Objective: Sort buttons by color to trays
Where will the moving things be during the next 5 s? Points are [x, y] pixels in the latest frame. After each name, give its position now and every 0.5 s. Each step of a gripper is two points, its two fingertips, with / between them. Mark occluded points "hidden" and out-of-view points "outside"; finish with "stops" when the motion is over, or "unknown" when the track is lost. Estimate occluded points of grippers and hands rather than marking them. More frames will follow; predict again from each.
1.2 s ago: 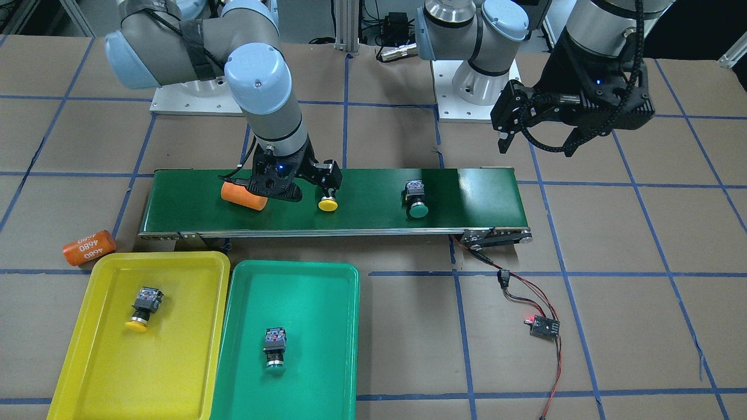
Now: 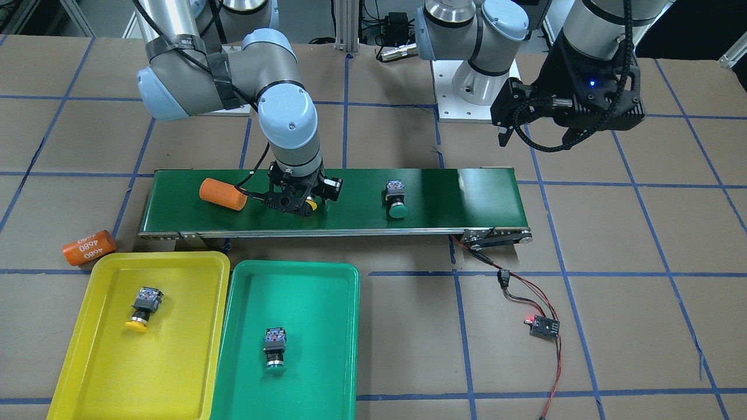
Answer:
yellow push button: [308, 199] [268, 214] [232, 241] [201, 293] [184, 322] stops
green push button: [396, 198] [386, 199] [377, 199] [368, 199] [359, 199] [350, 199] [341, 199] [335, 199] [327, 200] [317, 200] [306, 201]
plain orange cylinder: [223, 195] [212, 194] [201, 194] [193, 194] [185, 194] [174, 194] [165, 194] [158, 194] [149, 194] [130, 193] [111, 191]
robot's right gripper: [321, 199]/[295, 192] [304, 199]/[290, 195] [221, 244]/[206, 239] [183, 307]/[167, 302] [196, 314]/[160, 303] [193, 250]/[144, 235] [215, 168]/[167, 157] [238, 158]/[191, 149] [269, 176]/[222, 171] [300, 194]/[256, 190] [314, 196]/[273, 190]

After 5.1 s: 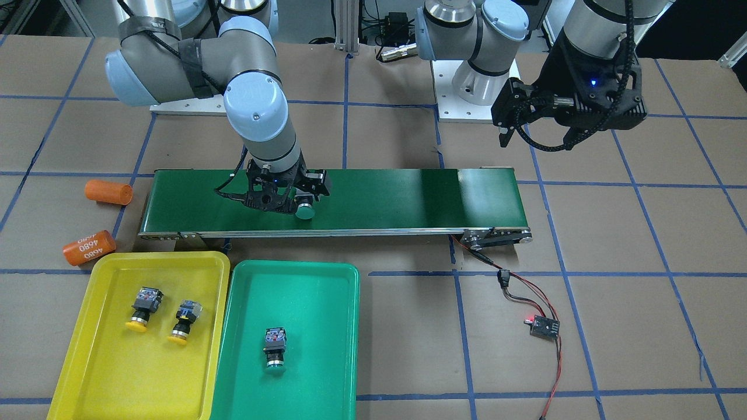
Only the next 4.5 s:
green push button: [305, 201] [298, 201] [285, 212] [262, 239] [254, 270] [252, 302] [250, 327] stops
plain orange cylinder: [109, 191] [105, 198] [102, 203] stops
robot's right gripper: [316, 196]/[275, 190] [317, 198]/[279, 192] [297, 201]/[280, 198] [275, 230]/[255, 226] [265, 303]/[246, 298] [279, 314]/[236, 304] [258, 233]/[209, 223] [216, 137]/[165, 128] [212, 131]/[160, 123] [210, 126]/[157, 118]

